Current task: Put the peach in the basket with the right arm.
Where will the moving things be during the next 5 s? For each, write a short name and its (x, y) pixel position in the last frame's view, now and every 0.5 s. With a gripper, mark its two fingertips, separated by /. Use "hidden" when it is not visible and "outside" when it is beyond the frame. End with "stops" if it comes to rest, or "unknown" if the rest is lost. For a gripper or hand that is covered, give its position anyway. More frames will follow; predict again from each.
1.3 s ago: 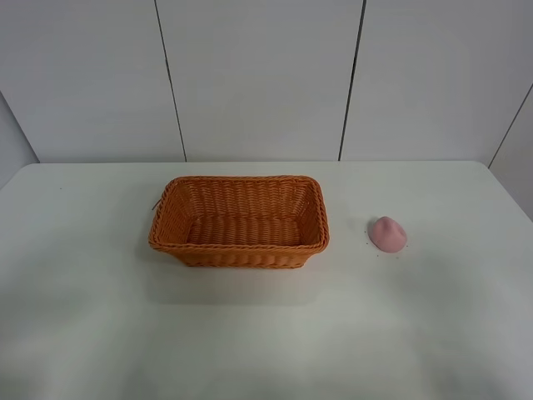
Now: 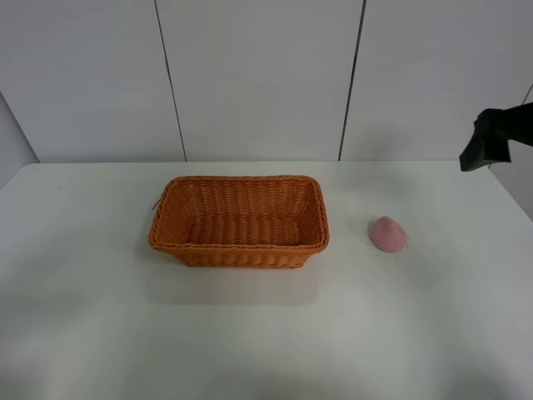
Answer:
pink peach: (388, 234) (388, 234) (388, 234) (389, 235) (390, 235) (396, 199) (404, 146) (352, 136) (287, 158) (262, 189) (236, 219)
black robot gripper: (464, 171)/(531, 169) (394, 192)/(451, 192) (375, 219)/(426, 217) (379, 228)/(417, 223) (383, 238)/(407, 229) (391, 203)/(412, 194) (398, 152)/(421, 141) (346, 141)/(369, 128) (281, 163)/(303, 149) (252, 195)/(276, 182) (224, 227)/(248, 215)

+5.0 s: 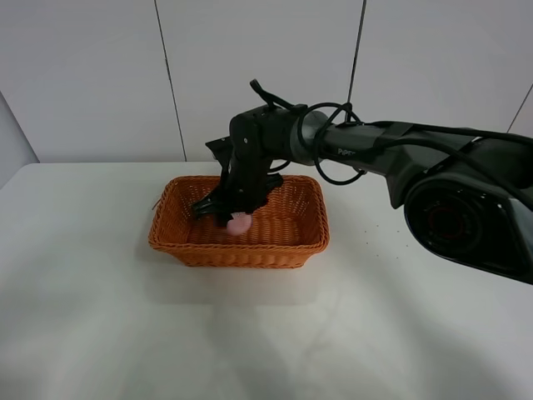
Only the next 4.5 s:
pink peach: (236, 219) (234, 231) (232, 229) stops
black robot gripper: (224, 227)/(248, 215) (246, 202)/(289, 189) (287, 165)/(334, 155) (329, 127)/(379, 122) (381, 118)/(433, 116) (402, 112)/(459, 111) (470, 187)/(517, 185) outside outside outside

